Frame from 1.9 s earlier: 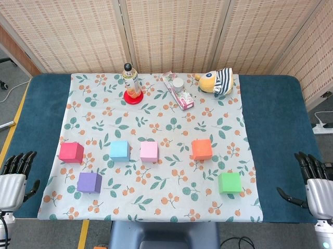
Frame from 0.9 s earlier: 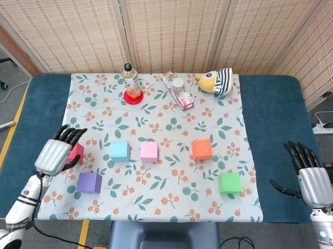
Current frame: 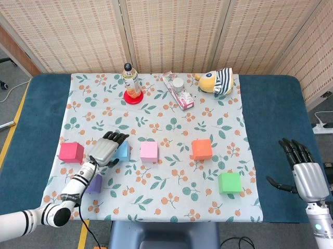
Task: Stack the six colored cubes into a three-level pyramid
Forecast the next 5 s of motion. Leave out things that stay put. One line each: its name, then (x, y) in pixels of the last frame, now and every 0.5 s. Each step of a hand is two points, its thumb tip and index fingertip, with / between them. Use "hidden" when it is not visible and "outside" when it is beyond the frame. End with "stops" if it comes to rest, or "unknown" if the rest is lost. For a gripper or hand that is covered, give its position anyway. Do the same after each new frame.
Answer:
light blue cube: (120, 151) (120, 151) (121, 150) (127, 151) (131, 151) (132, 151) stops
left robot hand: (118, 160)/(129, 135) (114, 160)/(122, 135) (117, 158)/(125, 137) (122, 159)/(130, 138) (126, 159)/(135, 138) (128, 160)/(137, 138) (129, 160)/(137, 138) (129, 160)/(138, 138) (130, 161)/(140, 137) (129, 162)/(139, 138) (110, 157)/(117, 131)
right robot hand: (267, 177)/(279, 141) (266, 177)/(278, 141) (267, 177)/(280, 142) (270, 178)/(283, 142) (273, 178)/(288, 142) (275, 178)/(291, 143) (276, 178)/(292, 143) (277, 179)/(293, 144) (278, 179)/(294, 144) (277, 178)/(292, 143) (259, 174)/(267, 138)

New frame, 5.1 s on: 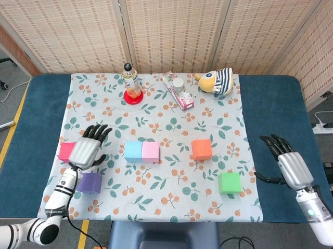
red cube: (71, 153) (71, 153) (71, 153) (71, 153) (72, 151) (80, 147) (101, 148) (112, 153) (113, 154) (113, 153) (116, 152)
left robot hand: (105, 156)/(111, 129) (78, 158)/(83, 132) (65, 161)/(68, 135) (65, 162)/(69, 137) (66, 159)/(68, 137) (73, 154)/(76, 134) (95, 155)/(98, 135) (106, 161)/(110, 136) (105, 162)/(112, 137) (105, 160)/(111, 139) (109, 159)/(114, 140)
right robot hand: (255, 173)/(261, 136) (249, 170)/(254, 133) (250, 172)/(255, 135) (253, 174)/(259, 136) (253, 174)/(260, 136) (254, 174)/(261, 136) (257, 175)/(264, 137) (260, 175)/(268, 137) (262, 175)/(270, 137) stops

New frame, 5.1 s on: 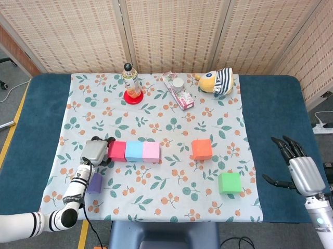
left robot hand: (110, 159)/(114, 140) (111, 157)/(115, 138) (111, 157)/(115, 136) (111, 157)/(115, 134) (113, 157)/(116, 132) (116, 157)/(121, 131) (118, 156)/(122, 130) (111, 156)/(115, 131) (104, 153)/(108, 128) (107, 149)/(111, 123) (110, 149)/(114, 124)
right robot hand: (263, 175)/(272, 137) (264, 175)/(273, 137) (265, 175)/(274, 138) stops

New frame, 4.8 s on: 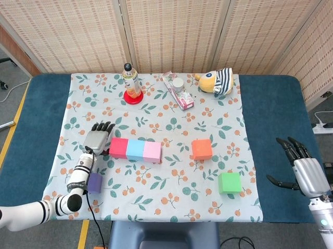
purple cube: (89, 183) (89, 183) (89, 183) (89, 183) (89, 183) (89, 183) (90, 180) (104, 159) (119, 144) (124, 142) (126, 143)
left robot hand: (110, 150)/(114, 125) (110, 149)/(114, 124) (108, 149)/(112, 124) (92, 154)/(95, 127) (81, 175)/(88, 147) (82, 192)/(91, 164) (85, 190)/(93, 167) (100, 169)/(107, 147) (115, 153)/(123, 131) (120, 151)/(129, 130) (122, 151)/(131, 131)
right robot hand: (267, 175)/(276, 139) (267, 176)/(277, 139) (268, 176)/(278, 139) (271, 173)/(282, 136) (269, 170)/(280, 133) (266, 169)/(276, 133) (266, 170)/(275, 133) (264, 173)/(274, 135) (265, 174)/(276, 136) (267, 174)/(278, 137) (268, 174)/(279, 137)

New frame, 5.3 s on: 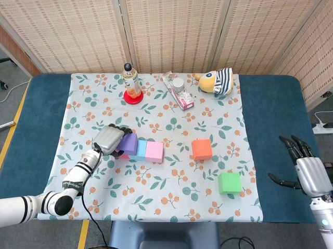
green cube: (229, 183) (229, 183) (229, 183) (229, 183) (229, 183) (229, 183) (225, 181) (196, 161) (169, 144) (155, 143) (152, 144)
left robot hand: (123, 151)/(132, 131) (123, 151)/(132, 130) (122, 151)/(133, 129) (112, 152)/(122, 126) (92, 156)/(99, 127) (80, 163)/(82, 133) (76, 162)/(77, 133) (79, 163)/(82, 136) (83, 164)/(87, 138) (85, 165)/(90, 139) (85, 166)/(90, 140)
right robot hand: (268, 174)/(279, 136) (269, 174)/(280, 136) (270, 174)/(281, 136) (262, 179)/(268, 142) (245, 190)/(243, 156) (235, 197)/(232, 168) (225, 191)/(223, 169) (197, 170)/(195, 148) (169, 153)/(168, 131) (154, 152)/(153, 130) (151, 153)/(151, 131)

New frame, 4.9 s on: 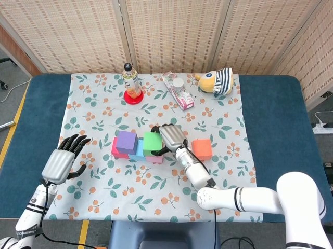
green cube: (152, 144) (149, 145) (148, 145) (147, 145) (148, 145) (148, 145) (148, 144) (148, 143) (147, 144) stops
right robot hand: (152, 153)/(151, 130) (149, 154)/(148, 132) (147, 153)/(147, 130) (148, 154)/(145, 125) (150, 155)/(145, 125) (150, 154)/(145, 132) (151, 152)/(146, 131) (149, 152)/(148, 131) (147, 153)/(147, 132) stops

